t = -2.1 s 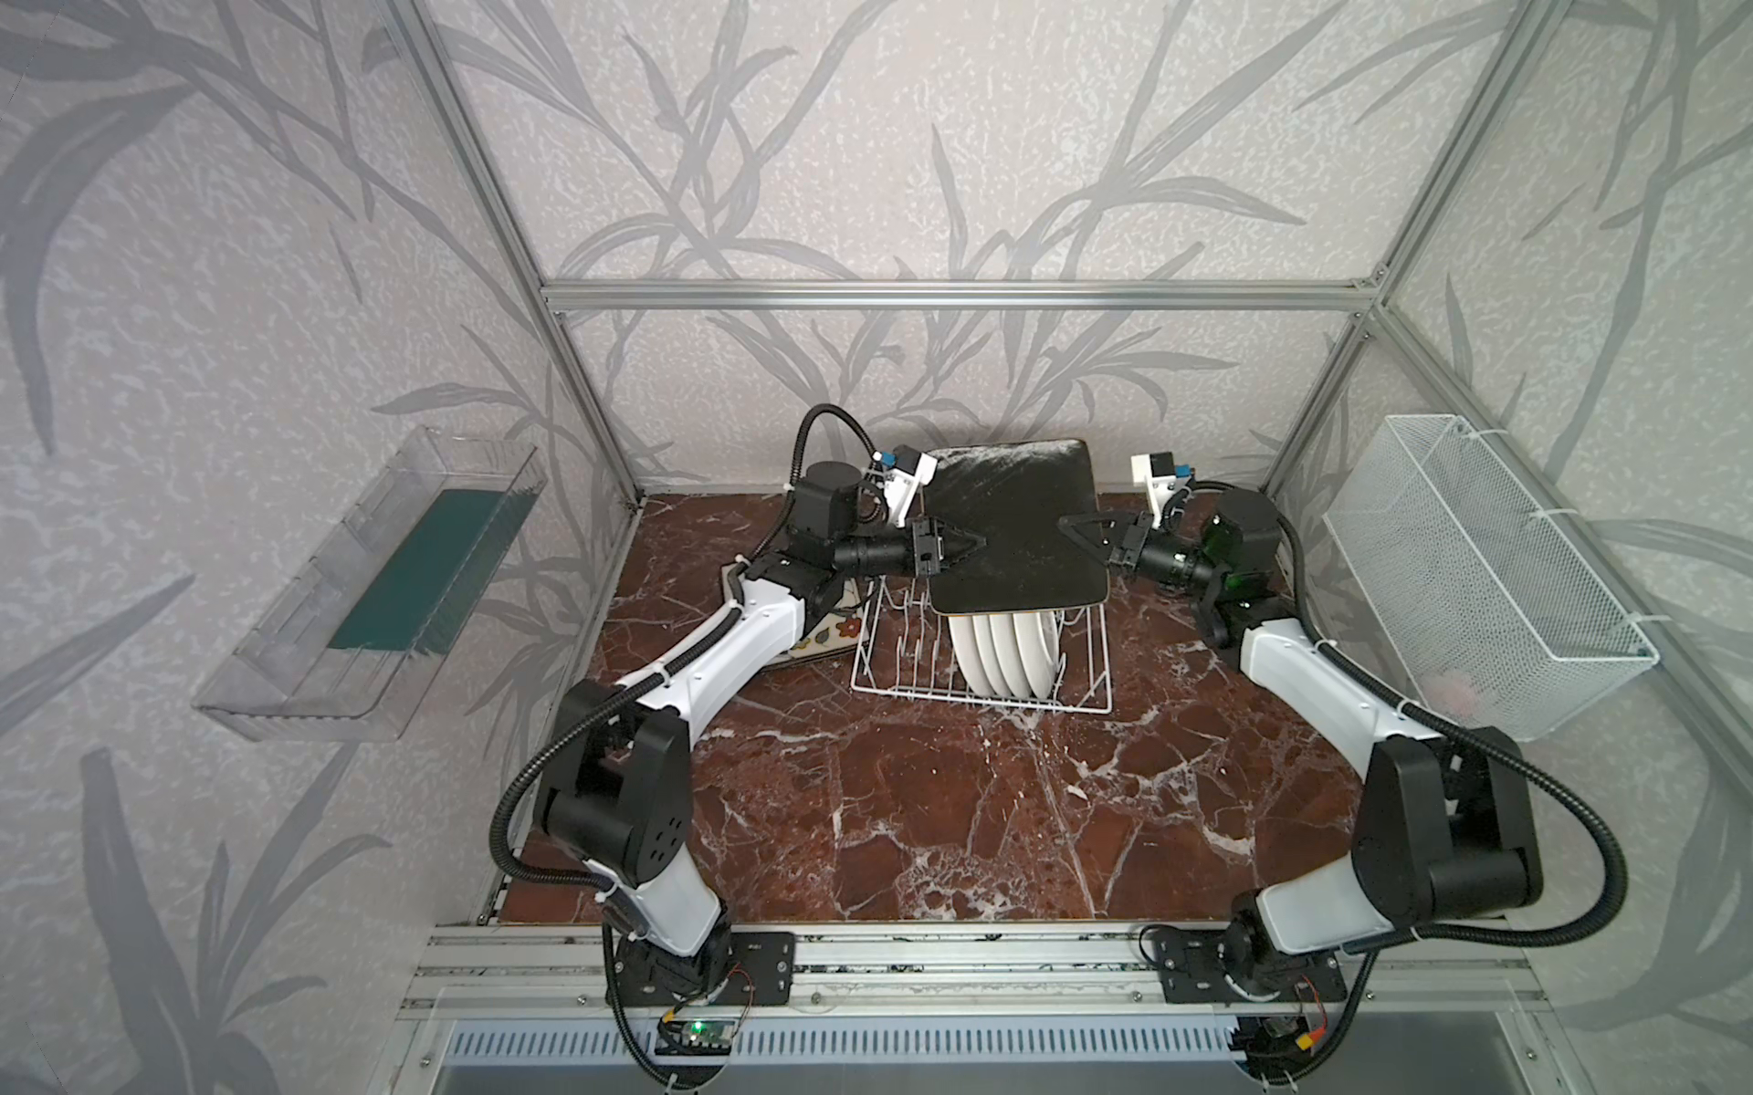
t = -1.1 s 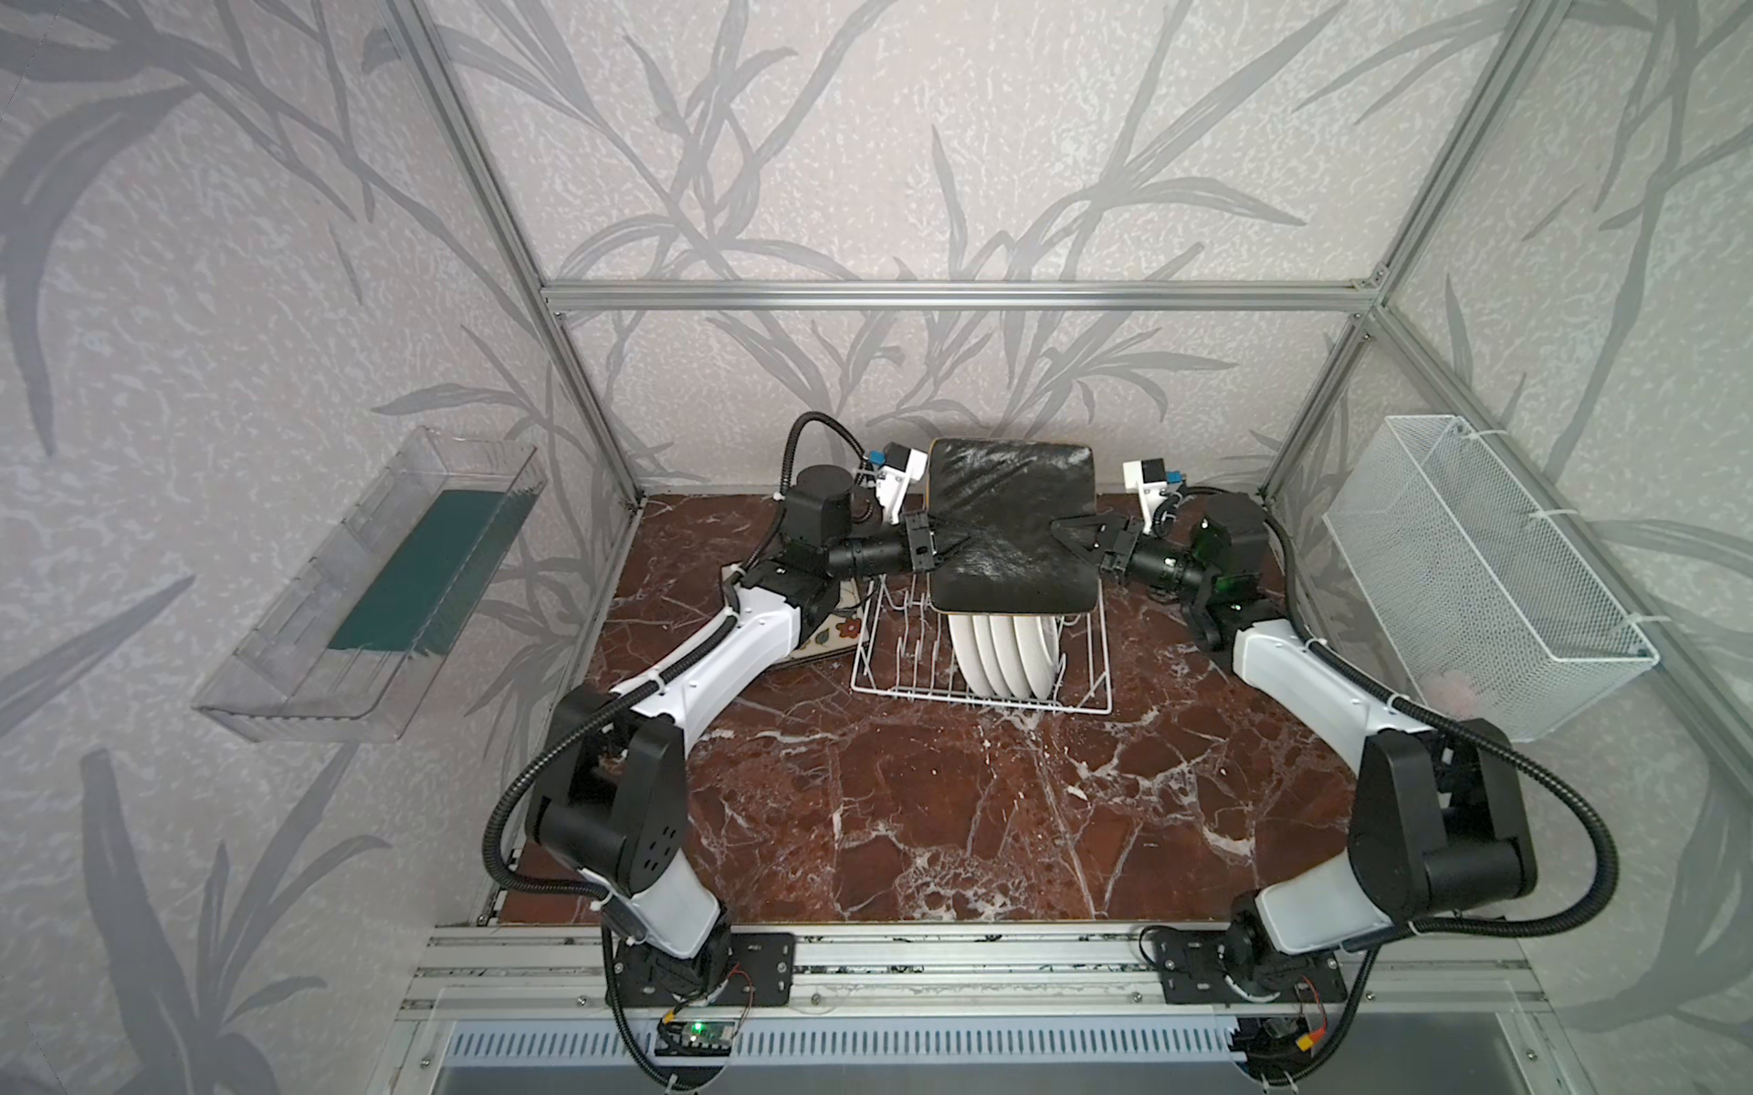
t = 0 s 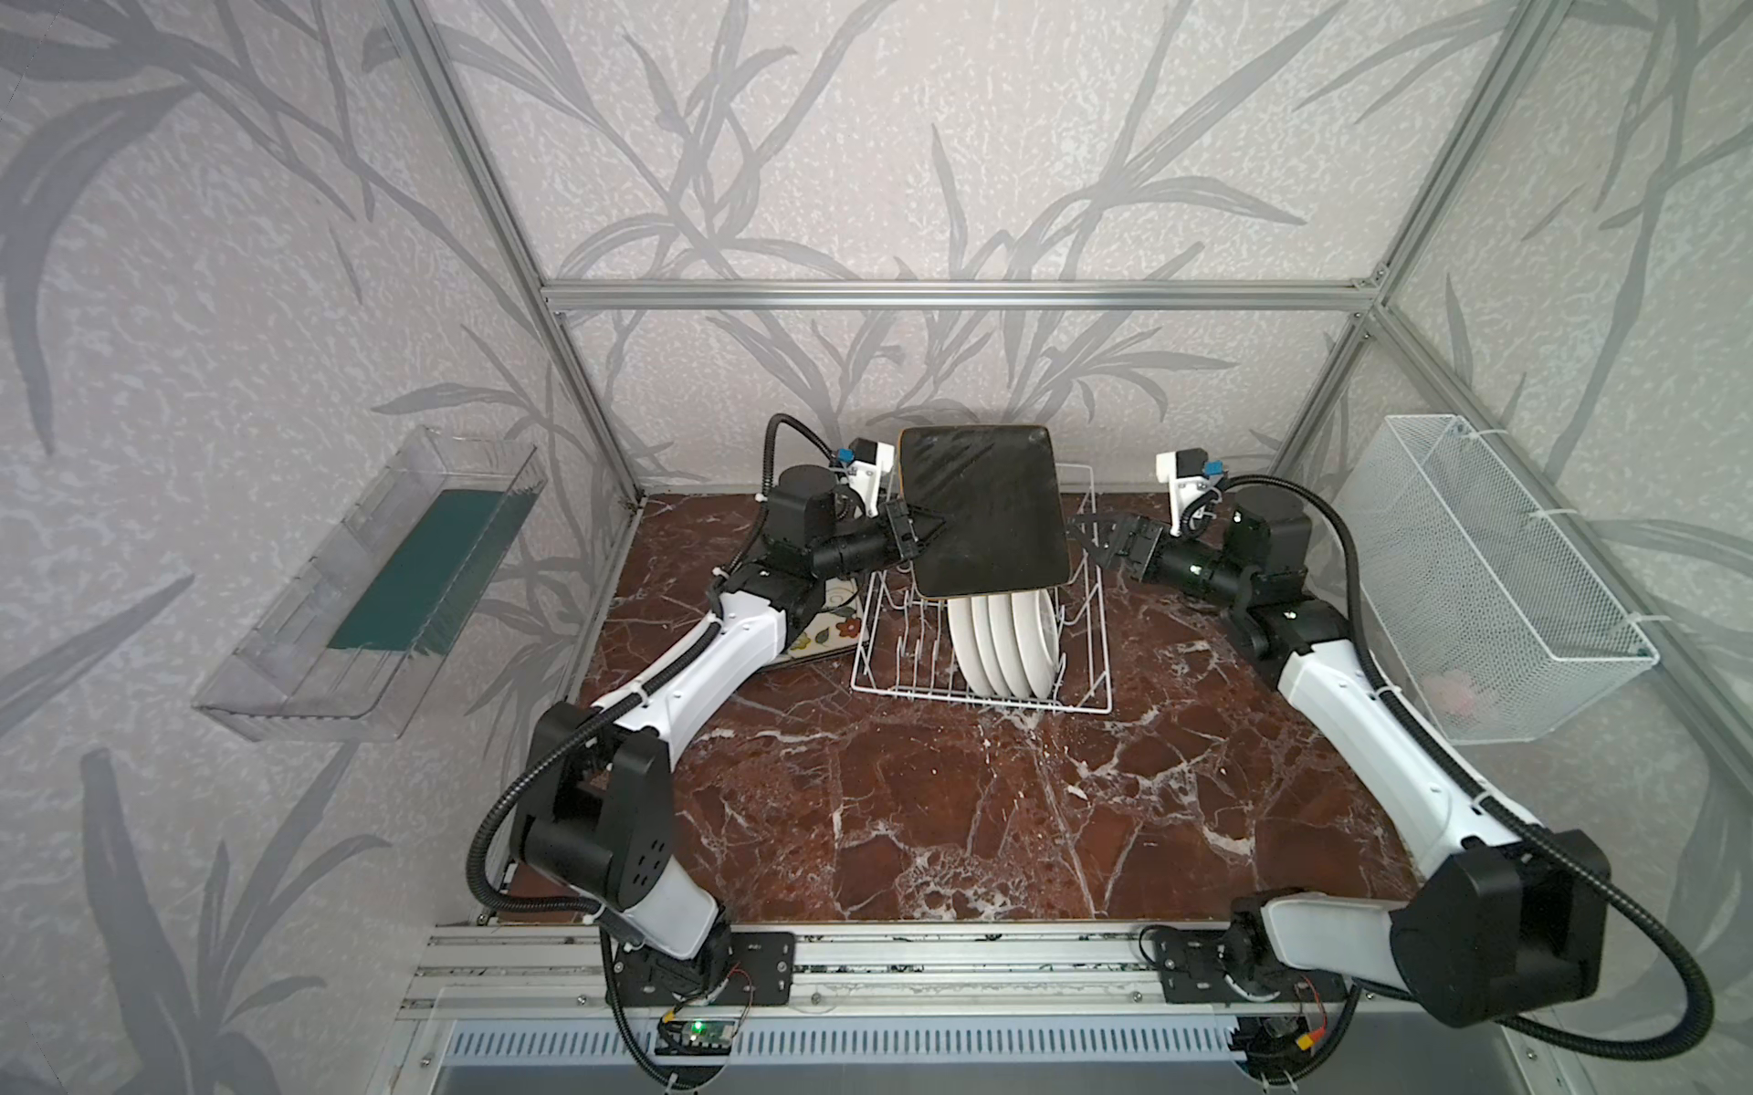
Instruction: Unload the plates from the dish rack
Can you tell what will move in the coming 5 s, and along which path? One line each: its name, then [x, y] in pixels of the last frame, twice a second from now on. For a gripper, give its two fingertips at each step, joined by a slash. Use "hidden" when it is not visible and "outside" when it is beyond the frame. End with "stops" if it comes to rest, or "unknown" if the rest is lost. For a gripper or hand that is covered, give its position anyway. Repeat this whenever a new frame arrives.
black square plate: [983, 509] [898, 497] [815, 512] [777, 539] [773, 551] [778, 561] [783, 575] [783, 584] [783, 592] [785, 600] [791, 604]
robot's left gripper: [947, 519]/[951, 516] [862, 496]/[868, 495] [780, 522]/[788, 519] [744, 546]/[754, 544] [747, 564]/[755, 561] [745, 572]/[751, 567] [758, 582]/[763, 578] [755, 590]/[759, 585] [750, 597]/[758, 588] [741, 621]/[761, 603] [735, 627]/[764, 602]
robot's right gripper: [1069, 521]/[1103, 530] [1069, 540]/[1110, 543] [1065, 543]/[1106, 545] [1060, 548]/[1100, 550] [1049, 554]/[1089, 555] stops

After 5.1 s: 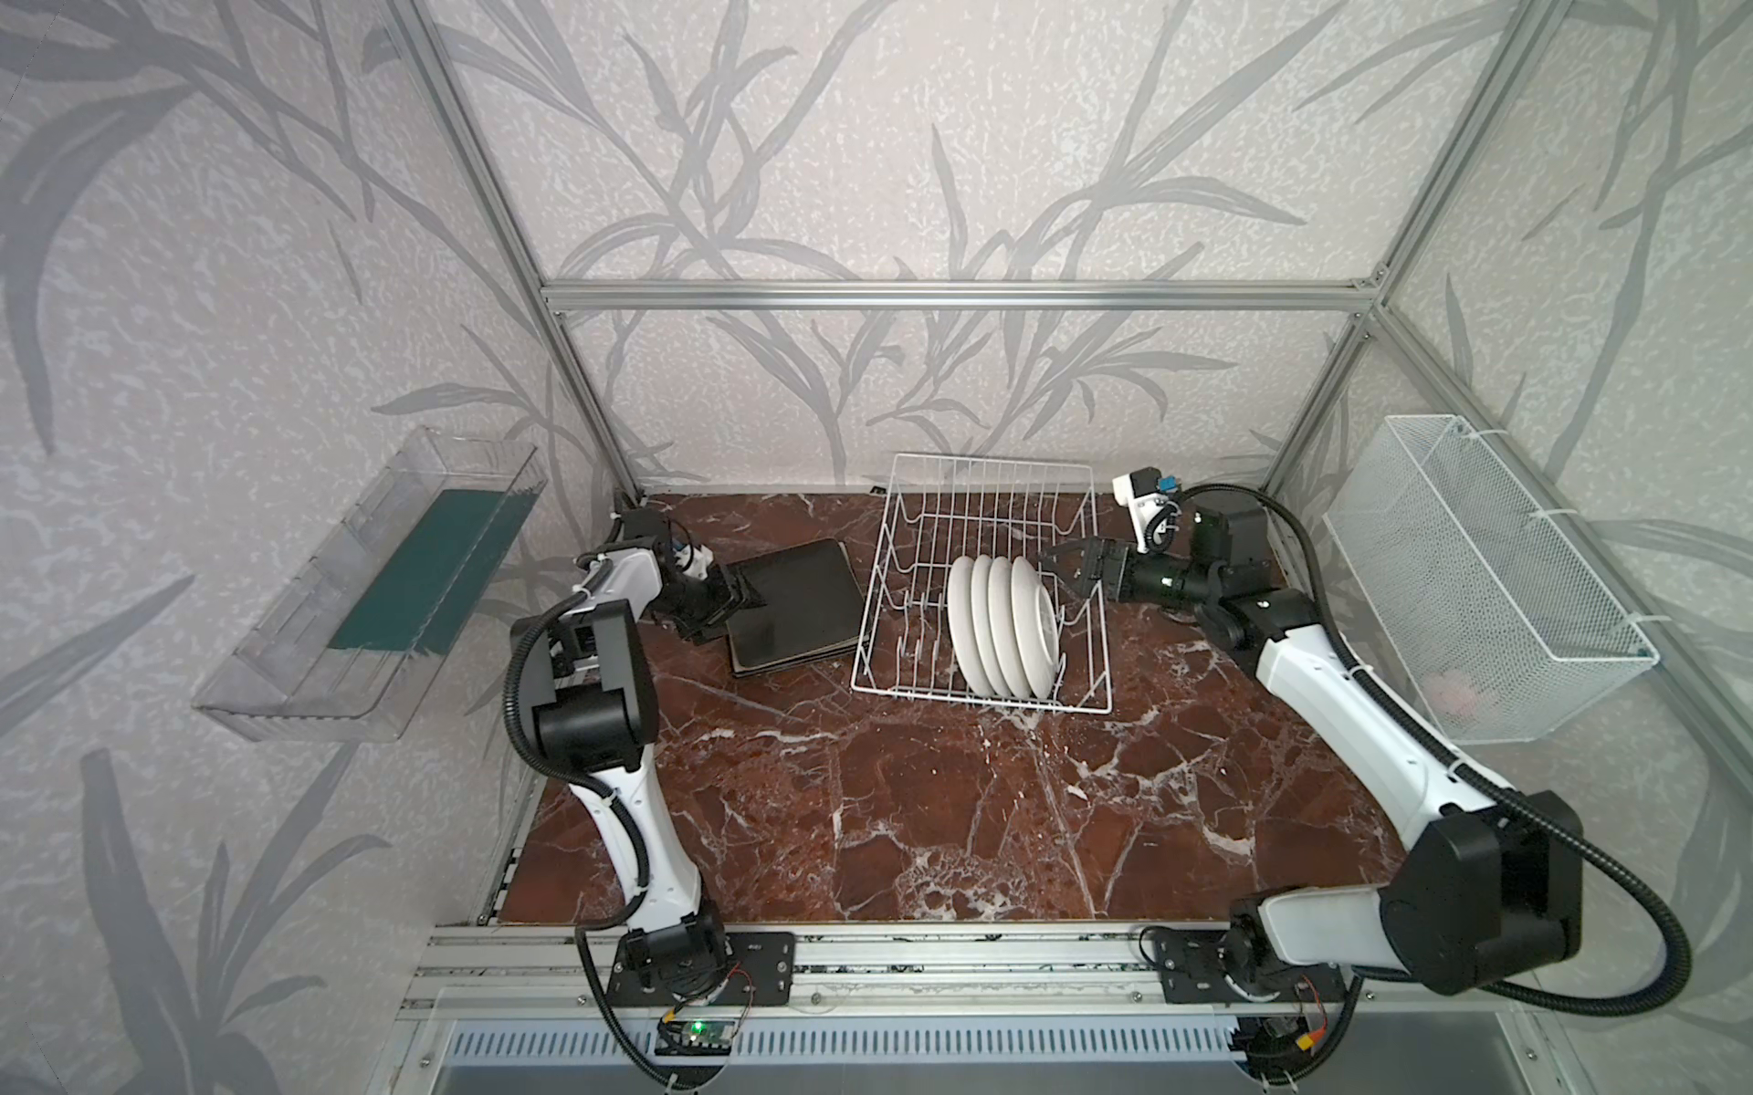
robot's left gripper: [736, 627]/[766, 602] [725, 609]/[765, 579] [737, 578]/[782, 552] [787, 594]/[817, 583] [829, 656]/[833, 655] [858, 685]/[860, 685] [881, 703]/[882, 703] [881, 701]/[882, 701] [886, 640]/[922, 636] [943, 636]/[986, 630] [977, 626]/[997, 623]

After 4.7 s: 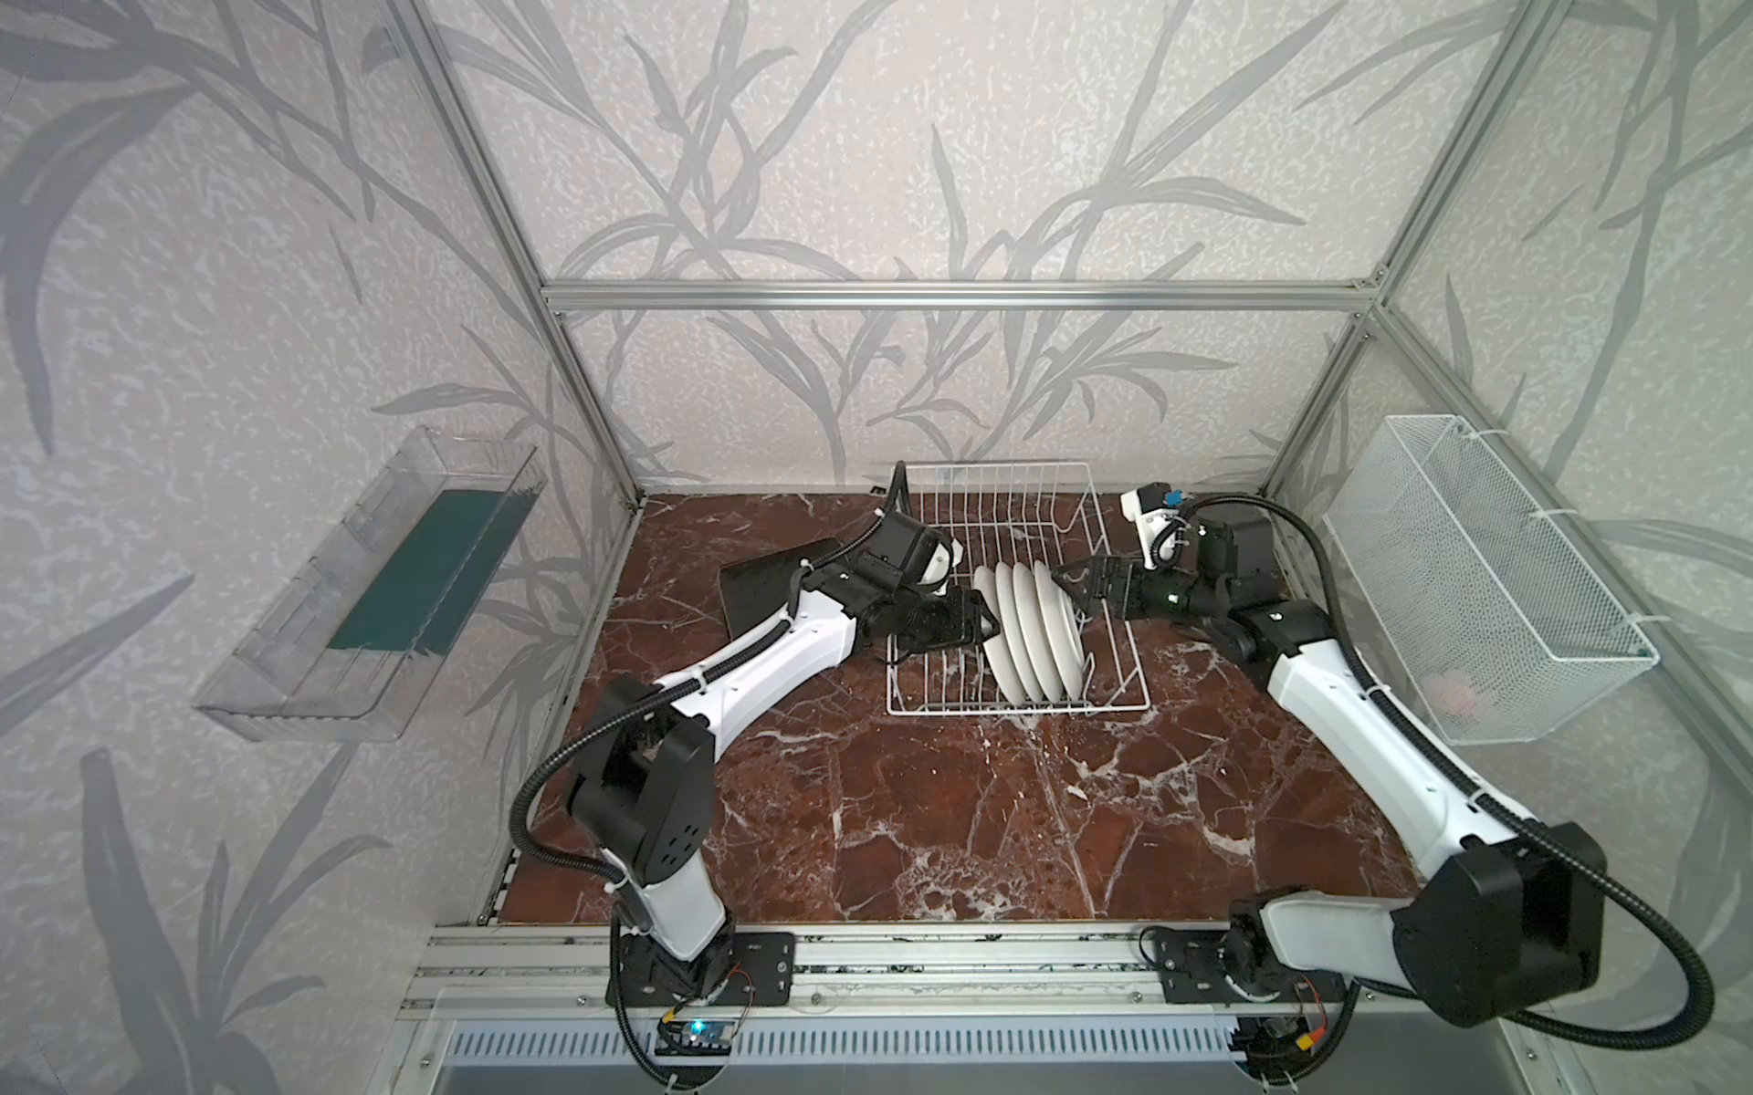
white plate with red characters: [997, 635] [997, 635] [1000, 632] [1000, 632] [1001, 625] [993, 602] [975, 570] [960, 532] [951, 505] [969, 525] [987, 545]
robot's left gripper: [962, 636]/[999, 630] [984, 622]/[998, 620] [1004, 619]/[1007, 618] [1004, 616]/[1006, 616] [1001, 611]/[1004, 610] [995, 592]/[997, 591] [980, 568]/[983, 567] [957, 533]/[960, 533] [948, 547]/[951, 550] [968, 575]/[969, 578] [978, 597]/[978, 600]
robot's right gripper: [1053, 574]/[1101, 573] [1055, 577]/[1103, 575] [1055, 578]/[1104, 577] [1056, 578]/[1104, 576] [1060, 576]/[1110, 574] [1060, 575]/[1111, 574] [1062, 574]/[1113, 571] [1065, 554]/[1115, 553] [1075, 531]/[1121, 541] [1059, 518]/[1092, 535] [1036, 544]/[1066, 562]

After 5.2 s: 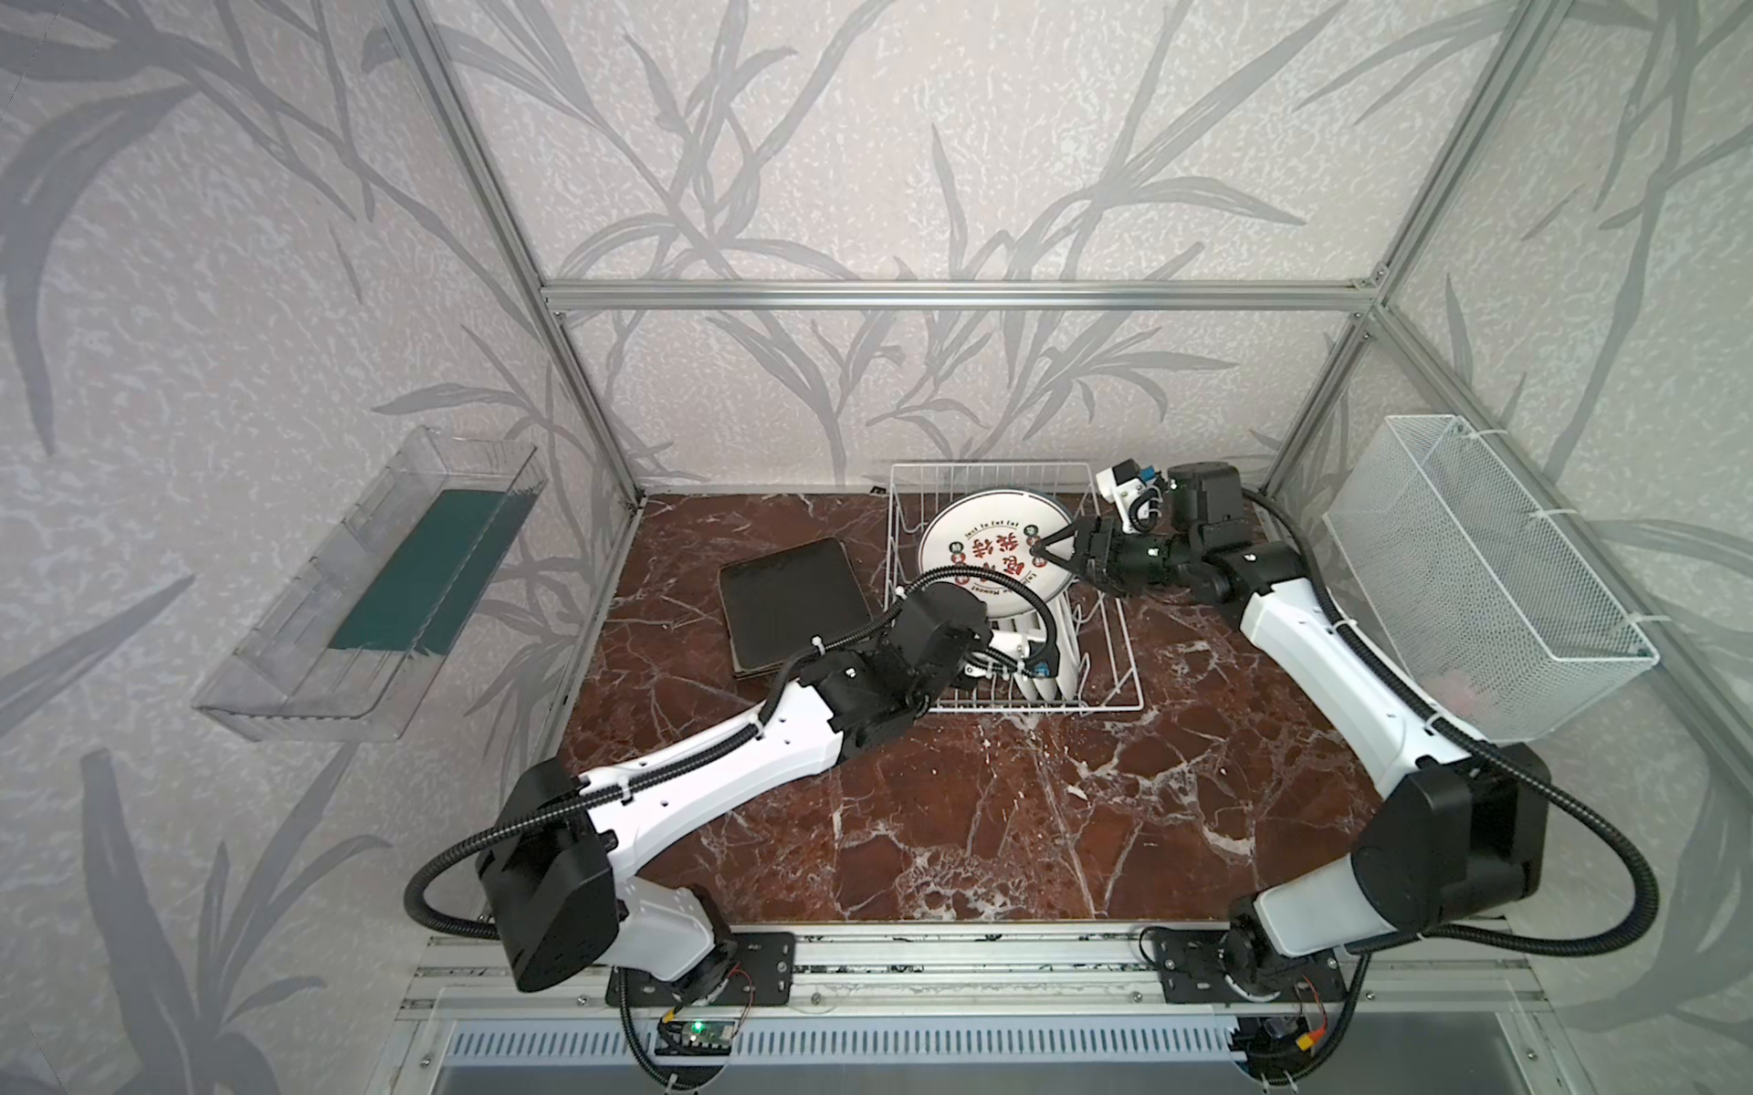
white plate with red characters: [994, 553] [1007, 548] [1019, 544] [1024, 548] [1022, 552] [1013, 557] [1013, 563] [984, 619] [951, 707] [920, 808] [933, 812]
robot's left gripper: [980, 606]/[980, 610] [986, 605]/[986, 609] [967, 556]/[984, 626] [869, 520]/[932, 559] [934, 550]/[975, 561] [967, 565]/[977, 566] [971, 569]/[973, 569] [944, 599]/[947, 599] [898, 732]/[901, 731] [876, 814]/[879, 812] [891, 817]/[895, 815]
robot's right gripper: [1035, 548]/[1059, 564] [1041, 554]/[1046, 558] [1047, 548]/[1050, 551] [1064, 550]/[1067, 553] [1063, 550]/[1066, 552] [1049, 555]/[1051, 555] [1043, 558]/[1051, 559] [1060, 558]/[1099, 545] [1070, 575]/[1115, 548] stops

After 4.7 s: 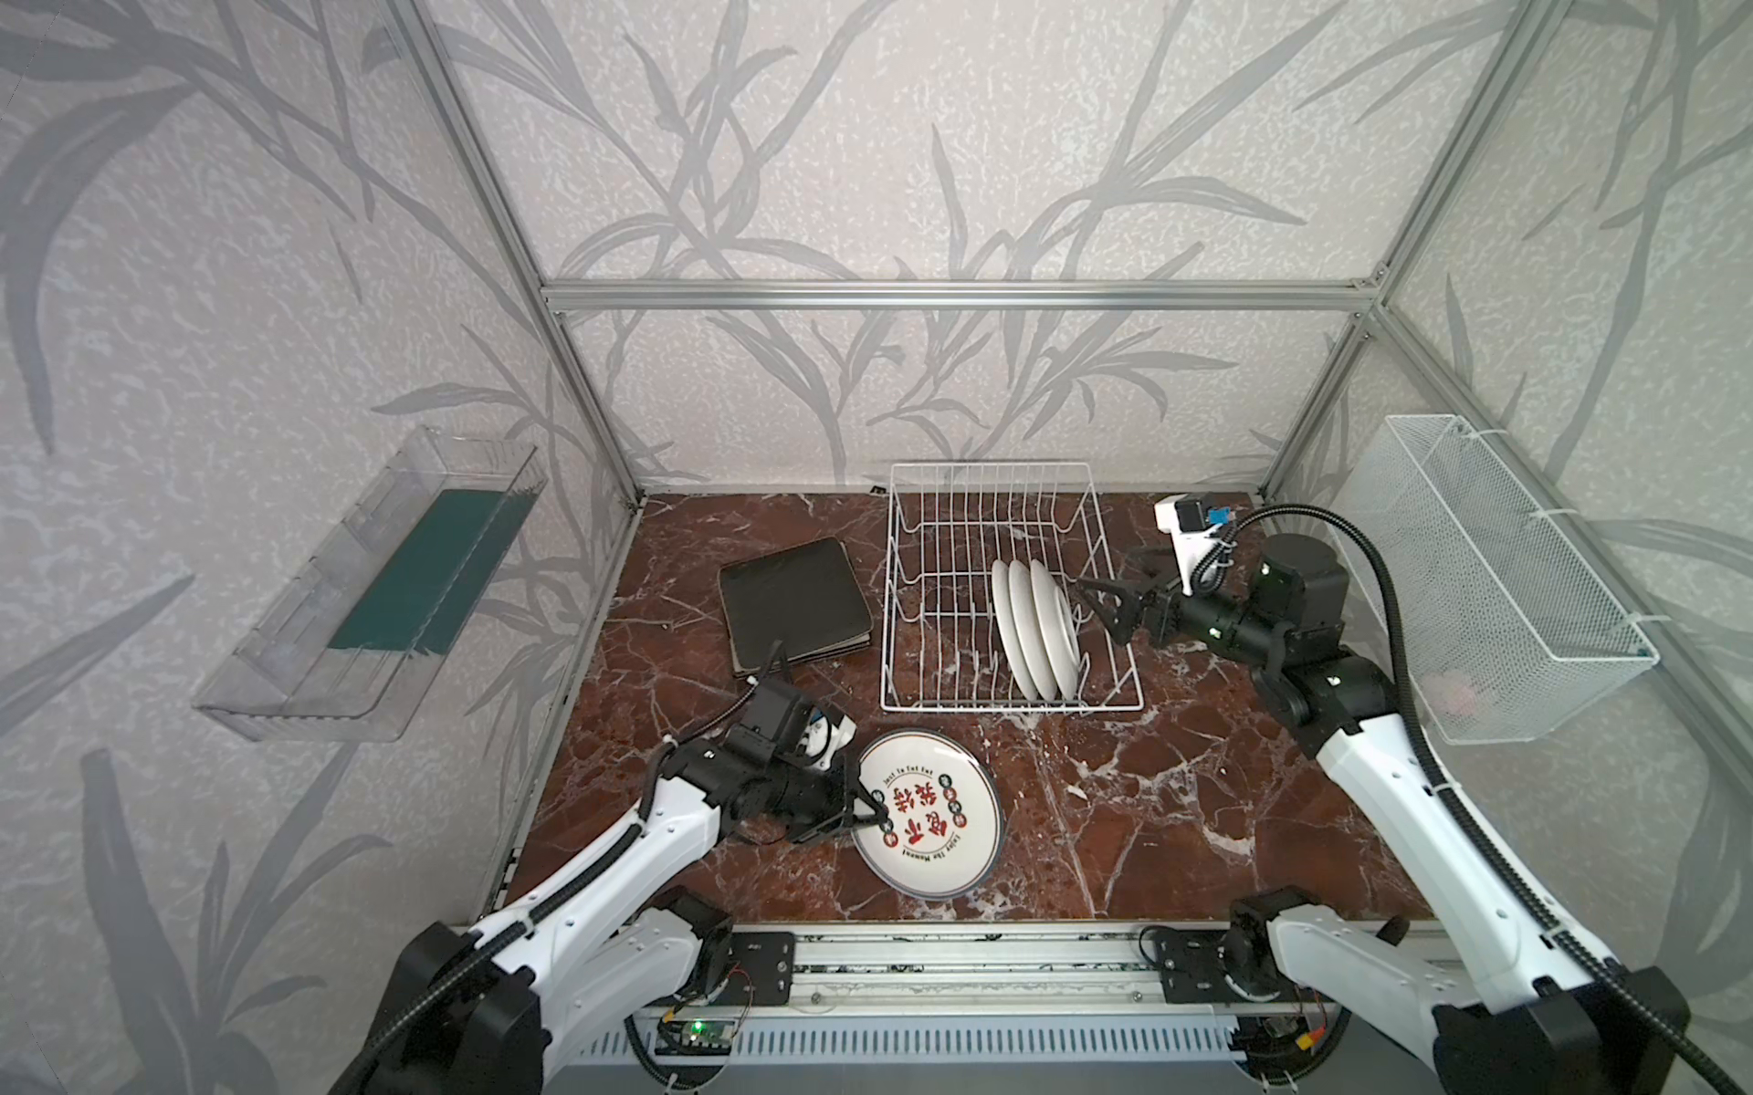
robot's left gripper: [882, 821]/[885, 819] [898, 813]/[902, 811] [892, 824]/[920, 809] [866, 808]/[923, 787] [855, 755]/[918, 741] [887, 656]/[943, 649] [947, 613]/[984, 605] [976, 612]/[1003, 605] [1004, 608]/[1015, 605] [1016, 602]/[1019, 601] [1024, 593]/[1026, 592]

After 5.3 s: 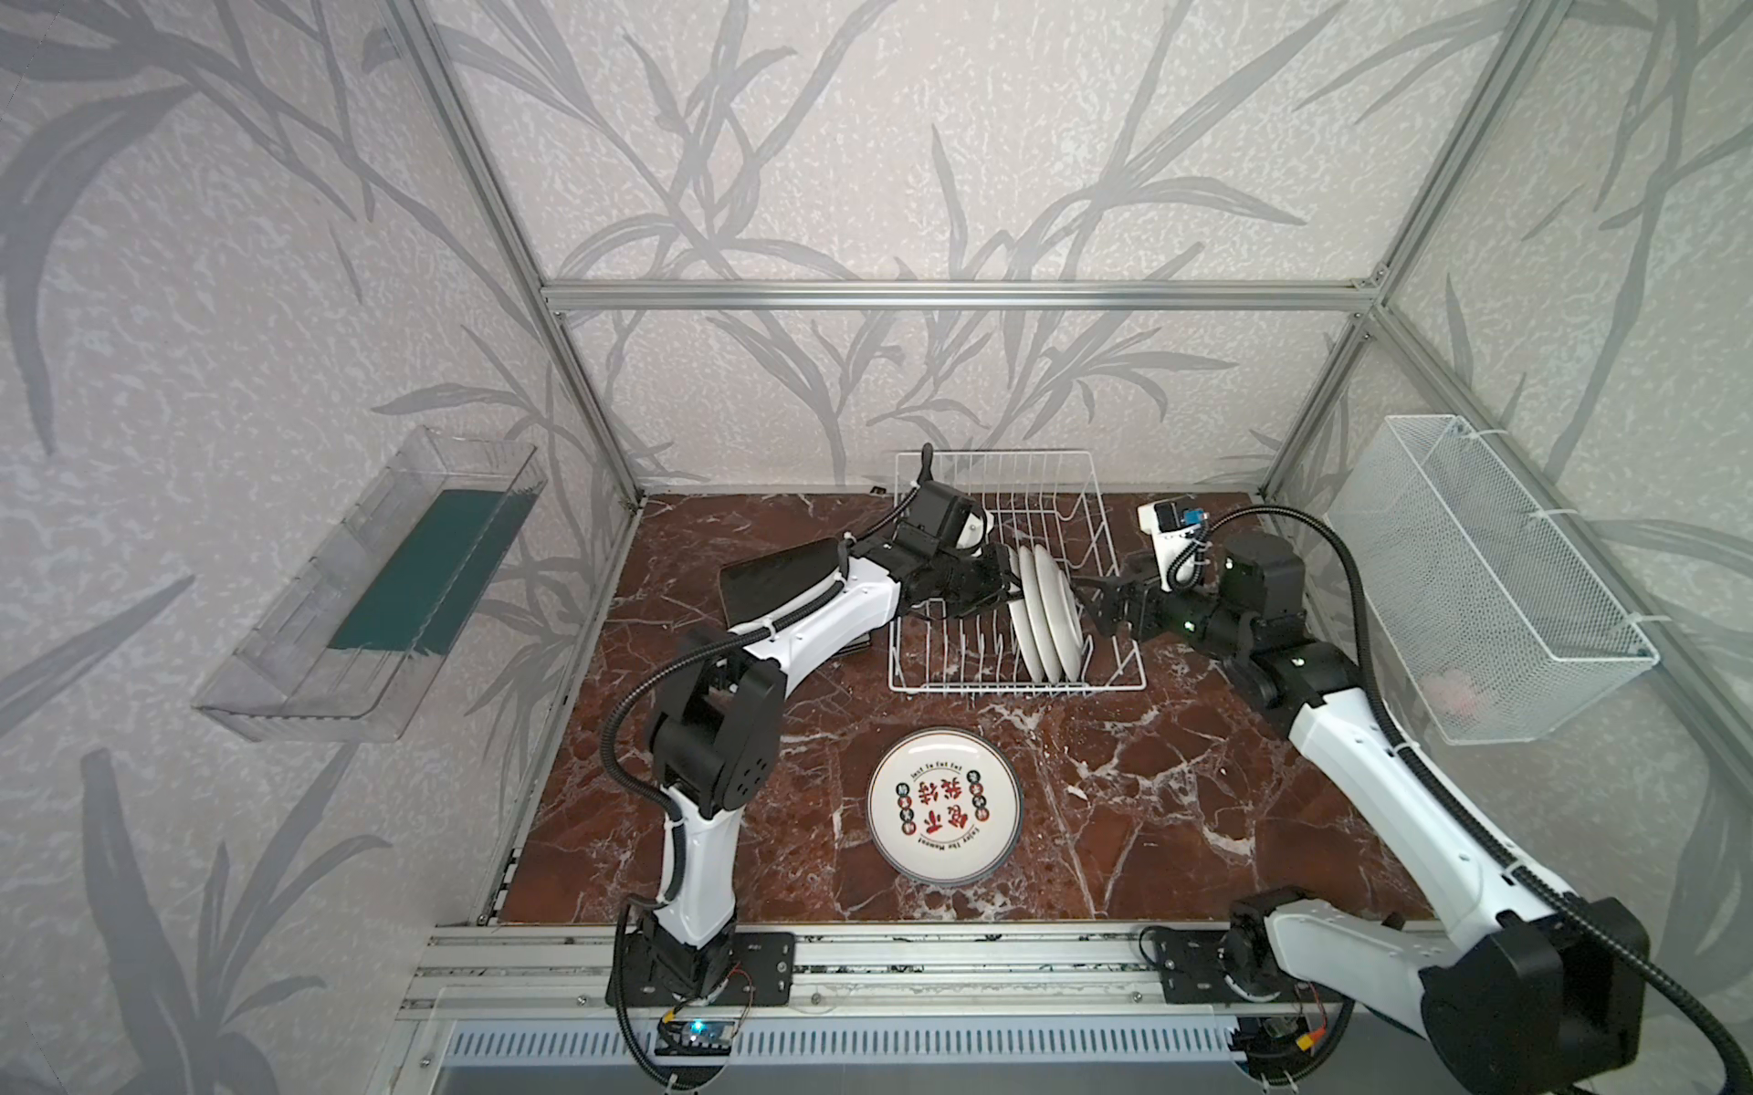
white plate with orange sunburst: [1022, 613] [1021, 597] [1012, 569] [992, 542] [969, 525] [945, 509] [953, 542] [971, 557] [989, 572] stops
robot's left gripper: [1024, 592]/[1026, 591] [1023, 578]/[1025, 576] [1012, 549]/[1015, 548] [997, 526]/[1000, 525] [970, 521]/[973, 521] [939, 555]/[942, 558] [945, 591]/[946, 595] [956, 619]/[956, 622] [966, 624]/[966, 627] [968, 621]/[967, 624] [951, 571]/[968, 636]
robot's right gripper: [1073, 582]/[1127, 563] [1075, 581]/[1129, 561] [1077, 581]/[1134, 564] [1080, 580]/[1137, 568] [1084, 575]/[1140, 569] [1073, 552]/[1124, 552] [1055, 543]/[1093, 552] [1035, 550]/[1069, 562] [1030, 565]/[1046, 572] [1029, 575]/[1034, 579] [1053, 552]/[1056, 554]

